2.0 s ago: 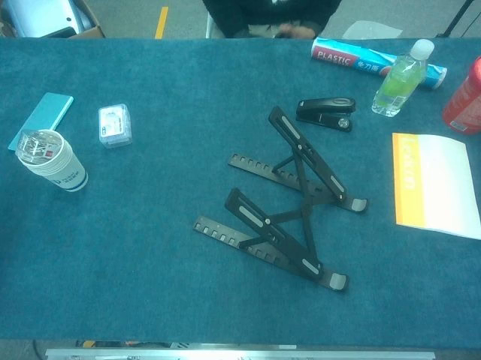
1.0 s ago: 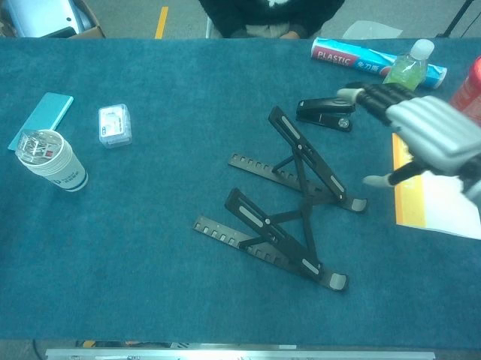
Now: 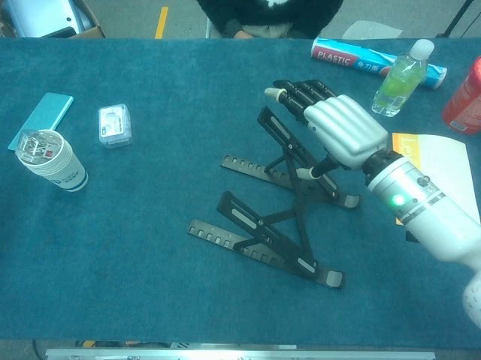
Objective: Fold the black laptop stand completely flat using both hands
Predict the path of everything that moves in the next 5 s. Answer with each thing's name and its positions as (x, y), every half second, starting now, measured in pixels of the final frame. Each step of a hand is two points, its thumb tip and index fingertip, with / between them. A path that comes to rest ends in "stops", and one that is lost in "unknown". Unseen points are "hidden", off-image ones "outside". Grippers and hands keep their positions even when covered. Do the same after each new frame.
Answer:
black folding laptop stand: (277, 205) (262, 181) (251, 164) (252, 166) (252, 166) (252, 166) (278, 137) (290, 124) stops
black stapler: hidden hidden (325, 113) (325, 113) (325, 113) (325, 113) hidden hidden (325, 92) stops
right robot hand: (298, 173)/(267, 92) (276, 145)/(244, 66) (265, 133)/(235, 54) (272, 149)/(243, 64) (253, 191)/(213, 98) (241, 208)/(188, 130) (279, 165)/(237, 85) (291, 153)/(257, 70) (274, 177)/(247, 93) (276, 137)/(261, 43) (291, 94)/(296, 21)

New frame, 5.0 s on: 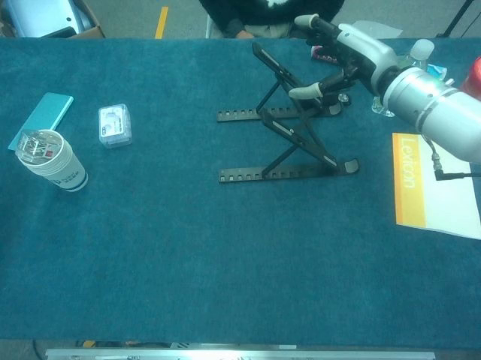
black folding laptop stand: (290, 124) (285, 126) (257, 138) (225, 148) (225, 148) (225, 148) (226, 147) (231, 140) (245, 131) (250, 129) (250, 129)
right robot hand: (291, 94)/(296, 21) (268, 106)/(274, 46) (221, 114)/(224, 53) (184, 129)/(178, 59) (202, 162)/(173, 65) (203, 197)/(155, 102) (213, 181)/(161, 97) (235, 144)/(193, 52) (287, 119)/(260, 17) (316, 115)/(299, 10) (323, 122)/(308, 12)

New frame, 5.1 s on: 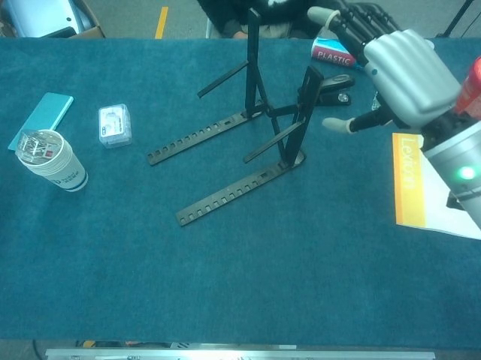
right robot hand: (325, 123)/(310, 13) (279, 176)/(244, 61) (259, 207)/(220, 113) (269, 212)/(239, 130) (244, 205)/(217, 122) (197, 183)/(176, 95) (183, 161)/(170, 77) (190, 145)/(184, 70) (210, 146)/(209, 77) (202, 157)/(197, 84) (215, 161)/(189, 60)

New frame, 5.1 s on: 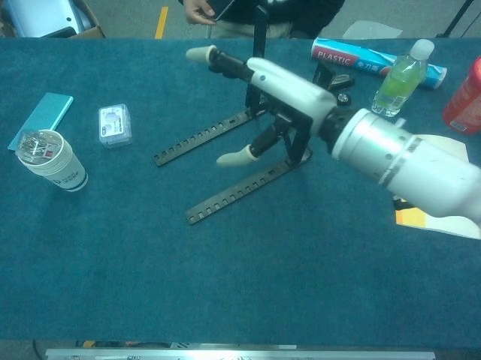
black folding laptop stand: (258, 129) (258, 129) (258, 129) (239, 139) (232, 160) stops
left robot hand: outside outside outside outside outside (16, 185)/(38, 106) (66, 212)/(103, 140) (94, 223)/(134, 154) (67, 216)/(102, 144) (50, 210)/(80, 137) (44, 209)/(72, 134)
right robot hand: (219, 161)/(188, 54) (307, 125)/(286, 2) (317, 148)/(299, 38) (276, 200)/(235, 85) (268, 188)/(232, 77) (261, 164)/(231, 69) (250, 150)/(224, 63) (260, 153)/(234, 79) (320, 178)/(283, 110) (340, 193)/(304, 128) (338, 193)/(307, 128)

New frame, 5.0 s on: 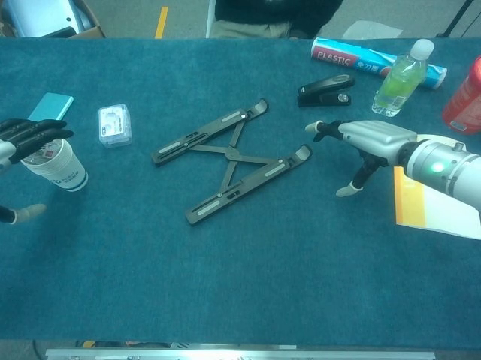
black folding laptop stand: (232, 160) (224, 160) (201, 172) (195, 175) stops
left robot hand: (44, 209)/(72, 134) (39, 206)/(65, 132) (35, 202)/(62, 125) (55, 205)/(87, 129) (91, 219)/(129, 147) (130, 229)/(168, 160) (152, 223)/(185, 160) (153, 214)/(182, 151) (151, 211)/(176, 145) (156, 214)/(176, 148) (160, 220)/(174, 157)
right robot hand: (338, 193)/(307, 128) (328, 205)/(294, 142) (306, 223)/(265, 156) (285, 201)/(247, 131) (246, 171)/(220, 105) (214, 167)/(198, 107) (189, 159)/(187, 112) (189, 157)/(191, 114) (200, 162)/(199, 115) (200, 169)/(196, 119) (201, 170)/(196, 119)

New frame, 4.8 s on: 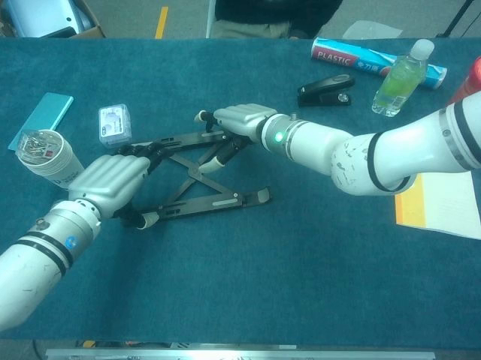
black folding laptop stand: (195, 175) (195, 176) (195, 176) (196, 178) (197, 182) (200, 185) (202, 191) (202, 190) (201, 188) (201, 189) (201, 193)
left robot hand: (157, 217)/(172, 153) (165, 226)/(177, 163) (172, 226)/(183, 164) (176, 222)/(187, 160) (182, 222)/(191, 160) (183, 221)/(193, 159) (184, 219)/(192, 157) (184, 218)/(192, 157) (182, 216)/(189, 155) stops
right robot hand: (201, 169)/(196, 119) (201, 172)/(196, 120) (201, 173)/(196, 121) (201, 175)/(197, 124) (205, 182)/(199, 131) (210, 189)/(202, 137) (216, 203)/(204, 150) (221, 207)/(207, 151) (219, 206)/(205, 151) (221, 205)/(209, 151) (223, 214)/(207, 158)

